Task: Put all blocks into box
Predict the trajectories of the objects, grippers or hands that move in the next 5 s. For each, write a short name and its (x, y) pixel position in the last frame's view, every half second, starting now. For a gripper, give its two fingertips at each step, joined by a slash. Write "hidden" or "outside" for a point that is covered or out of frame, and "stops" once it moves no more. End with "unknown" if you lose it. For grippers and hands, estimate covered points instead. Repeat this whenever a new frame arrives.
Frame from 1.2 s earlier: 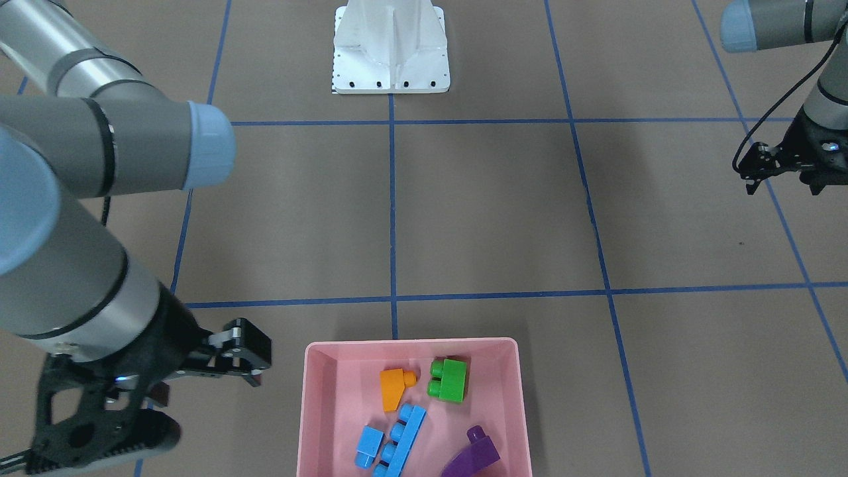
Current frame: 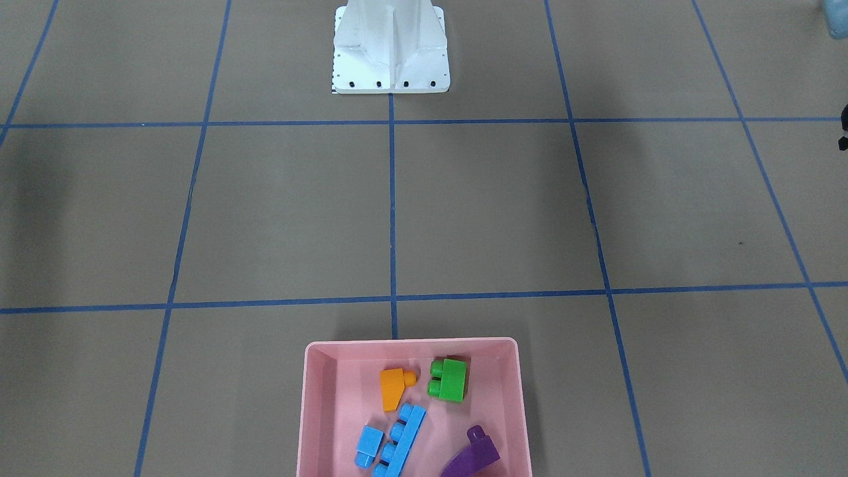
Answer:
robot's left gripper: outside/(845, 148) outside outside outside outside outside outside outside outside stops

